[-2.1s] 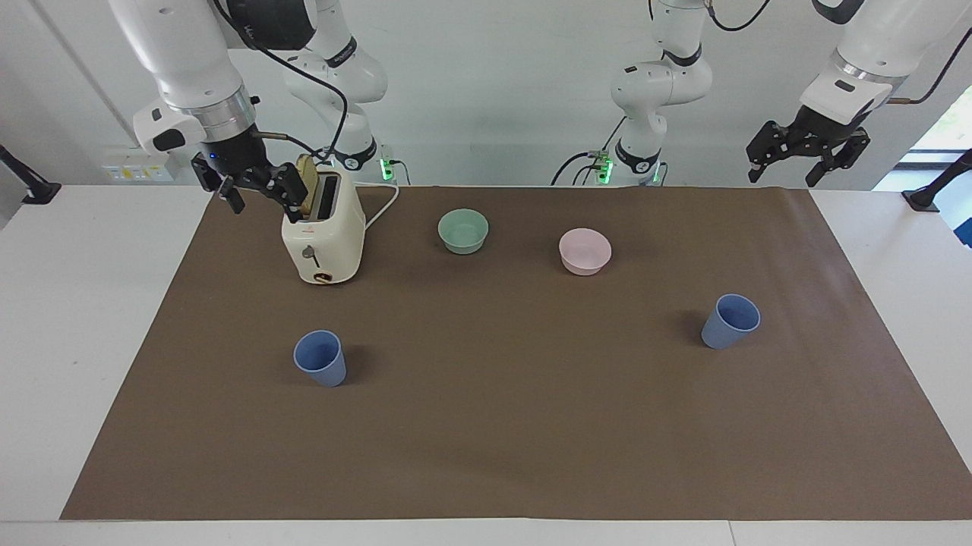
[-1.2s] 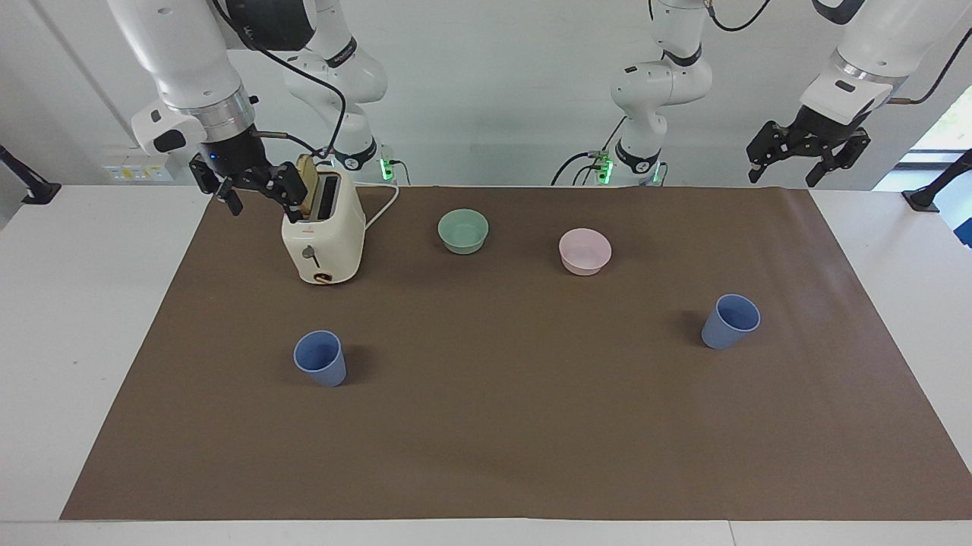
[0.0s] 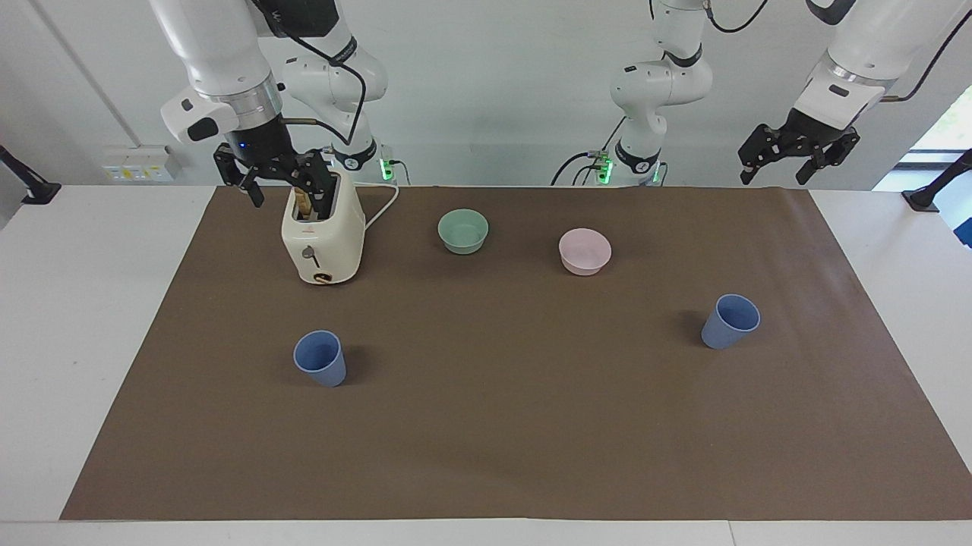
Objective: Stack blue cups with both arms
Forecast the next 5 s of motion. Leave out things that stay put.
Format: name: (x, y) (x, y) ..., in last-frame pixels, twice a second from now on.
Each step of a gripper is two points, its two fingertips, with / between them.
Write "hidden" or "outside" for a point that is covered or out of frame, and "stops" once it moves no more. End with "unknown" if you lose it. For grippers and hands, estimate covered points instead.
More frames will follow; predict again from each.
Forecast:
robot's left gripper: (748, 180)/(799, 180) (758, 185)/(809, 184) (756, 185)/(807, 185) (757, 186)/(809, 184) (757, 186)/(808, 184) (757, 185)/(808, 184) (751, 185)/(803, 185) (752, 185)/(803, 185) (751, 185)/(802, 185) (752, 186)/(804, 187) (761, 242)/(810, 240)

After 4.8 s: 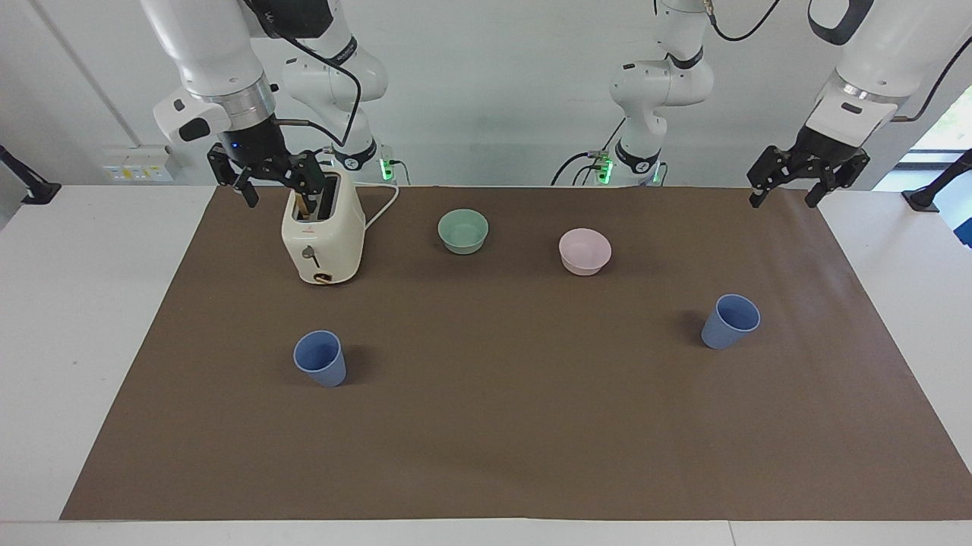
blue cup: (731, 322) (731, 322) (731, 322) (731, 322) (731, 322) (728, 320) (727, 311) (661, 302) (568, 308) (531, 313) (529, 314)
robot's left gripper: (758, 204)/(809, 203) (764, 266)/(811, 262) (734, 301)/(774, 294) (730, 306)/(767, 299) (733, 310)/(769, 303) (740, 311)/(750, 309) (750, 309)/(752, 309) (690, 290)/(693, 289) (569, 302)/(571, 302) (544, 306)/(546, 306) (544, 306)/(547, 306)

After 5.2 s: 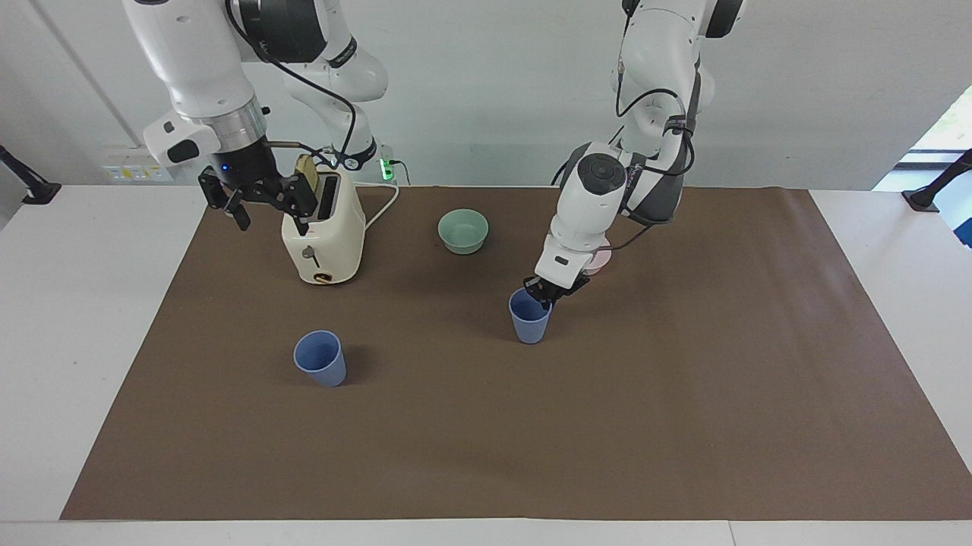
blue cup: (320, 358) (320, 358) (320, 358) (320, 358) (347, 342) (398, 312) (476, 285) (517, 280) (535, 282) (537, 295) (536, 308)
robot's left gripper: (543, 307)/(548, 307) (550, 308)/(585, 300) (634, 276)/(677, 270) (691, 255)/(737, 255) (730, 205)/(781, 210) (751, 174)/(806, 178) (750, 174)/(805, 177) (747, 173)/(801, 175) stops
robot's right gripper: (248, 226)/(303, 231) (244, 313)/(295, 316) (265, 351)/(312, 354) (288, 361)/(316, 363) (300, 355)/(302, 355) (354, 314)/(356, 314) (463, 273)/(465, 273) (498, 279)/(500, 279) (513, 278)/(515, 278) (518, 289)/(520, 288) (519, 295)/(525, 295)

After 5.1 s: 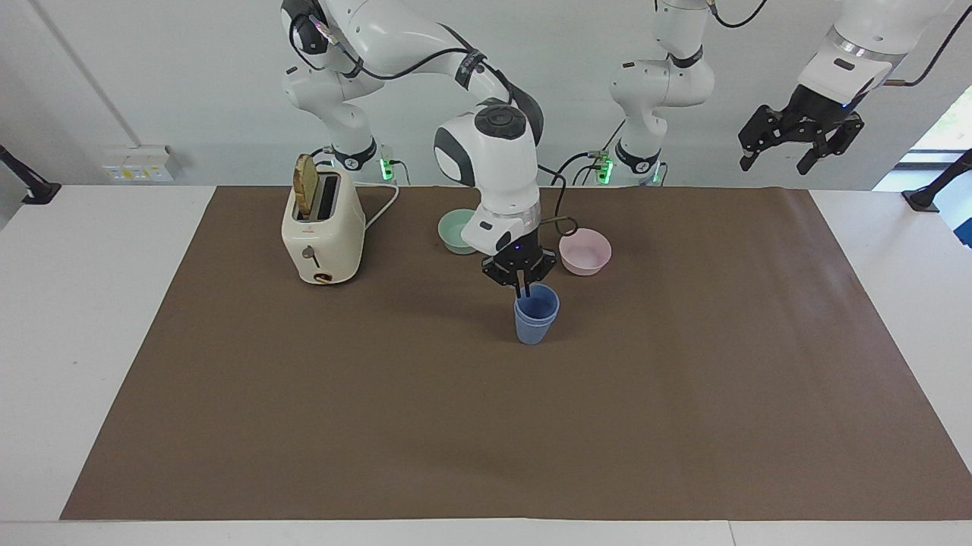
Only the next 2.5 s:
robot's right gripper: (519, 295)/(525, 294) (486, 279)/(528, 275) (375, 238)/(427, 244) (306, 190)/(360, 200) (277, 192)/(331, 200) (268, 188)/(323, 194)

